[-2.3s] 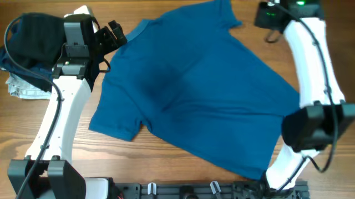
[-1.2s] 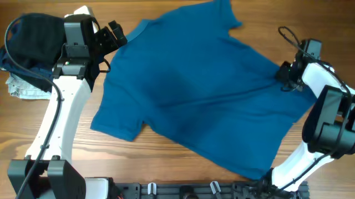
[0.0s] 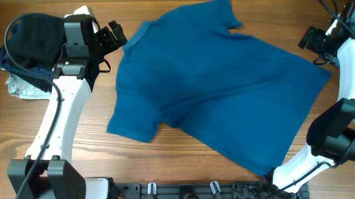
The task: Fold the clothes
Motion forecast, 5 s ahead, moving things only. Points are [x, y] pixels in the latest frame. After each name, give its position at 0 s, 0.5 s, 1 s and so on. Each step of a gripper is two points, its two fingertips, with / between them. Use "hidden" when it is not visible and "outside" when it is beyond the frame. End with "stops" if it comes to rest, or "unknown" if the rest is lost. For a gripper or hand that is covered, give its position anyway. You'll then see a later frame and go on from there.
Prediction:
robot's left gripper: [95, 40]/[120, 28] [137, 39]/[137, 39] [129, 56]/[129, 56] [117, 76]/[117, 76] [112, 45]/[123, 38] [106, 53]/[130, 40] stops
robot's right gripper: [303, 42]/[329, 55] [303, 42]/[329, 55] [303, 42]/[329, 55] [303, 43]/[329, 55] [290, 35]/[312, 48] [264, 109]/[265, 109] [272, 130]/[272, 130] [285, 123]/[285, 123] [302, 90]/[302, 90] [278, 60]/[278, 61] [285, 43]/[285, 43]

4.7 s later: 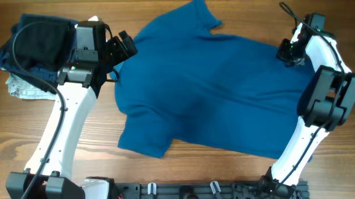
robot's left gripper: [106, 53]/[130, 40] [106, 53]/[130, 40] [106, 53]/[130, 40] [106, 53]/[130, 40] [105, 48]/[130, 34] [155, 8]/[155, 8] outside [153, 28]/[153, 28] [137, 43]/[137, 43] [164, 7]/[164, 7] [166, 22]/[166, 22]
robot's right gripper: [281, 57]/[281, 57] [288, 37]/[288, 37] [334, 13]/[351, 23] [332, 22]/outside stops

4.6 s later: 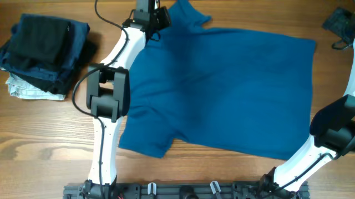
robot's left gripper: [167, 16]/[167, 16] [165, 23]/[165, 23] [145, 15]/[145, 15] [120, 11]/[134, 4] [117, 55]/[139, 48] [110, 83]/[139, 74] [126, 89]/[153, 79] [128, 84]/[154, 73] [128, 83]/[155, 72] [121, 82]/[147, 71] [112, 84]/[138, 71]
robot's right gripper: [332, 22]/outside [332, 22]/outside [332, 22]/outside [332, 22]/outside [332, 22]/outside [307, 25]/[325, 40] [308, 89]/[313, 93] [275, 134]/[280, 147] [297, 147]/[299, 170] [289, 151]/[290, 167] [288, 144]/[291, 158]

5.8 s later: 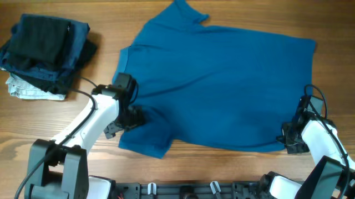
blue t-shirt: [211, 82] [210, 80] [211, 74] [214, 65] stops
robot's left gripper: [116, 133]/[139, 124] [134, 140]/[134, 140] [134, 111]/[134, 111] [139, 62]/[139, 62] [148, 56]/[148, 56] [141, 58]/[141, 58] [131, 48]/[148, 41] [138, 73]/[138, 73] [138, 84]/[138, 84] [135, 83]/[135, 83] [135, 83]/[135, 83]
robot's right gripper: [289, 143]/[290, 145] [289, 143]/[289, 143] [297, 120]/[297, 120] [299, 104]/[299, 105] [300, 94]/[300, 94] [300, 82]/[300, 82] [294, 59]/[311, 76] [265, 83]/[265, 83] [253, 86]/[253, 86] [252, 94]/[252, 94] [250, 92]/[250, 92]

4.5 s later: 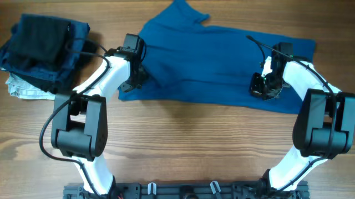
robot's right gripper: [252, 94]/[252, 94] [250, 92]/[250, 92] [243, 92]/[243, 92] [238, 87]/[238, 87] [245, 78]/[245, 79] [294, 95]/[294, 95] [295, 92]/[295, 92] [299, 82]/[299, 82] [299, 76]/[299, 77] [291, 86]/[291, 86] [291, 90]/[291, 90]

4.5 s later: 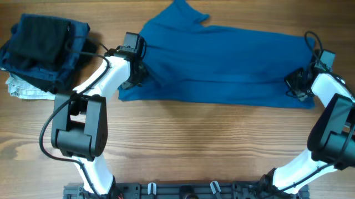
robot's left gripper: [136, 80]/[136, 80] [136, 79]/[136, 79] [136, 78]/[136, 78] [136, 77]/[136, 76] [133, 78]/[140, 74] [97, 65]/[109, 55] [84, 71]/[104, 51] stops
robot's right gripper: [291, 86]/[291, 86] [291, 90]/[291, 90] [283, 77]/[286, 82] [287, 43]/[294, 50] [233, 60]/[240, 59] [177, 66]/[182, 57] [160, 85]/[166, 75] [164, 68]/[164, 68] [177, 40]/[189, 29] [147, 55]/[154, 43] [144, 65]/[150, 55]

